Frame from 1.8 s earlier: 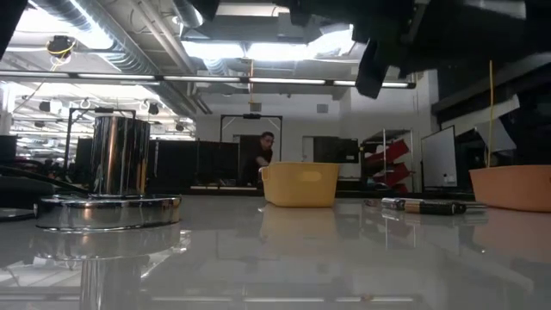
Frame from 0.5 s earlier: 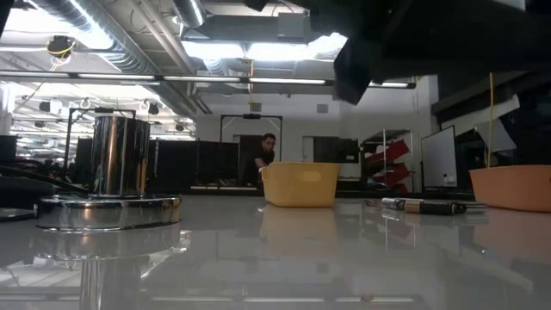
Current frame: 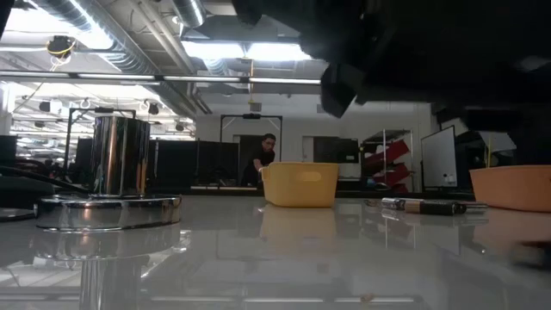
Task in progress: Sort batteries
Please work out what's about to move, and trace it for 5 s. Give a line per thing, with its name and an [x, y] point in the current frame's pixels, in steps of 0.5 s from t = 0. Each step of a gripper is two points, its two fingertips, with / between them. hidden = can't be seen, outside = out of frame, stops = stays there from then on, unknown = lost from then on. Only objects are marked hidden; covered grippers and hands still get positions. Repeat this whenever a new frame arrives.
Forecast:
black and copper battery: [549, 253] [486, 236] [466, 232] [466, 231] [467, 229] [456, 189] [384, 110] [308, 126] [292, 141] hidden hidden
robot's left gripper: outside [466, 146]/[509, 136] [441, 205]/[473, 211] [433, 237]/[465, 247] [446, 241]/[449, 243] [449, 205]/[452, 206] [389, 98]/[392, 97] [298, 125]/[300, 126] [288, 144]/[293, 145] [357, 112]/[371, 103] [374, 135]/[389, 127]
robot's right gripper: outside outside outside outside outside outside outside outside [507, 59]/[507, 59] [492, 90]/[492, 90] [485, 79]/[485, 79]

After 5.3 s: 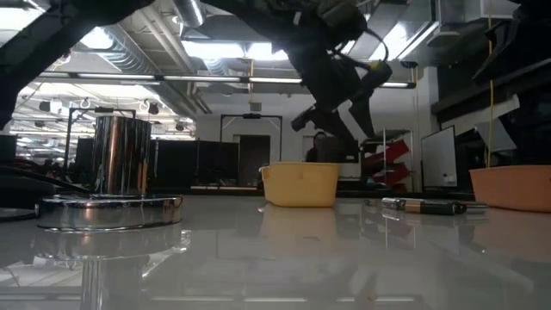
yellow plastic basket: [300, 184] [300, 184] [300, 184] [289, 184] [279, 184] [277, 183] [276, 183] [272, 183] stops
robot's left gripper: [359, 146]/[374, 140] [378, 167]/[390, 161] [358, 179]/[370, 175] [345, 186]/[357, 182] [387, 151]/[399, 144] [373, 173]/[385, 172] [361, 188]/[372, 189] [341, 197]/[351, 200] [368, 172]/[379, 172] [366, 178]/[378, 177] [370, 178]/[383, 177]

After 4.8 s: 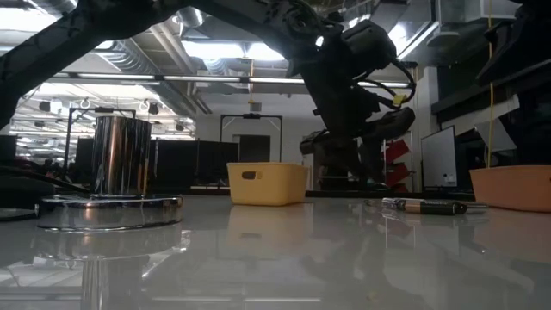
black and copper battery: [375, 203] [375, 203] [375, 203] [367, 202] [362, 202] [368, 199] [374, 182] [335, 151] [289, 144] hidden hidden
robot's left gripper: [368, 178]/[380, 177] [368, 178]/[380, 177] [368, 197]/[381, 197] [359, 202]/[372, 202] [357, 203]/[363, 204] [361, 204]/[362, 205] [378, 180]/[380, 180] [330, 142]/[331, 142] [281, 144]/[282, 145] [273, 143]/[278, 145] [280, 88]/[283, 86]
robot's right gripper: [488, 77]/[488, 77] [492, 79]/[492, 79] [492, 78]/[492, 78] [495, 79]/[495, 79] [495, 80]/[495, 80] [498, 81]/[498, 81] [498, 81]/[498, 81] [506, 83]/[506, 83] [504, 79]/[504, 79] [505, 79]/[493, 83] [483, 134]/[469, 132]

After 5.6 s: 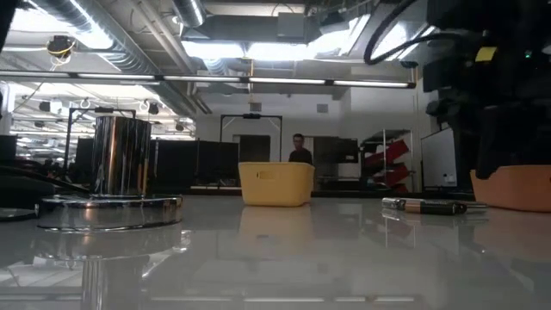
silver and black battery: [468, 207] [468, 207] [468, 207] [470, 207] [471, 207] [489, 192] [511, 172] [529, 157] hidden hidden hidden
robot's left gripper: outside outside [195, 80]/[198, 77] [256, 69]/[258, 61] [258, 74]/[261, 67] [258, 76]/[260, 69] [257, 77]/[259, 70] [258, 108]/[261, 103] [263, 104]/[266, 99] stops
robot's right gripper: [486, 176]/[468, 172] [481, 191]/[465, 187] [481, 193]/[465, 192] [483, 209]/[467, 206] [482, 215]/[475, 214] [479, 196]/[476, 196] [514, 146]/[511, 146] outside outside [475, 148]/[473, 148] [420, 152]/[419, 153]

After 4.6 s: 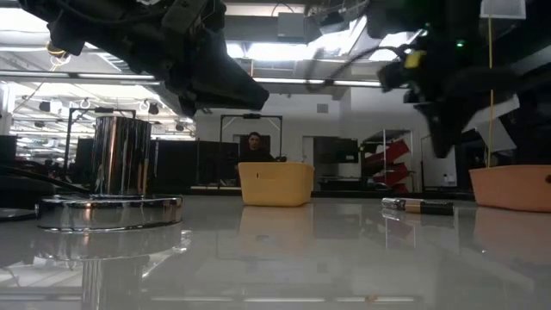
silver and black battery: [396, 204] [396, 204] [396, 204] [396, 204] [396, 204] [391, 204] [389, 204] [375, 205] [356, 206] [334, 207] [308, 209]
silver and black battery: [410, 202] [410, 202] [410, 202] [410, 202] [410, 202] [409, 202] [407, 202] [398, 200] [387, 197] [385, 197] [383, 196]
robot's left gripper: [264, 104]/[266, 99] [263, 106]/[265, 100] [262, 106]/[265, 101] [262, 107]/[264, 102] [261, 106]/[264, 101] [261, 105]/[263, 100] [261, 105]/[263, 100] [275, 94]/[279, 88] [277, 102]/[280, 97] [346, 106]/[347, 103] [318, 184]/[314, 185]
robot's right gripper: [447, 154]/[445, 153] [416, 152]/[417, 152] [409, 161]/[413, 160] [418, 193]/[421, 188] [411, 198]/[415, 194] [421, 215]/[425, 211] [424, 208]/[424, 207] [455, 165]/[455, 165] [411, 163]/[411, 163] [416, 175]/[418, 174] [445, 140]/[444, 140]

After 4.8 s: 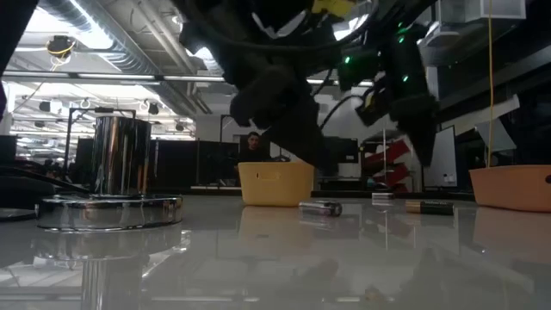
silver and black battery: [320, 208] [289, 210] [288, 210] [343, 187] [437, 65] [491, 96] [515, 120] [517, 130] [516, 135] [513, 142] [505, 148]
robot's left gripper: [335, 170]/[334, 172] [297, 206]/[291, 208] [289, 222]/[284, 224] [349, 192]/[349, 192] [436, 70]/[440, 67] [505, 80]/[511, 77] [529, 106]/[535, 103] [529, 118]/[536, 116] [529, 122]/[535, 120] [529, 123]/[535, 121] [518, 135]/[524, 134]
robot's right gripper: [432, 163]/[432, 163] [453, 104]/[452, 106] [477, 76]/[475, 78] [507, 65]/[502, 67] [528, 57]/[521, 59] outside/[549, 37] outside/[543, 27] outside outside outside outside

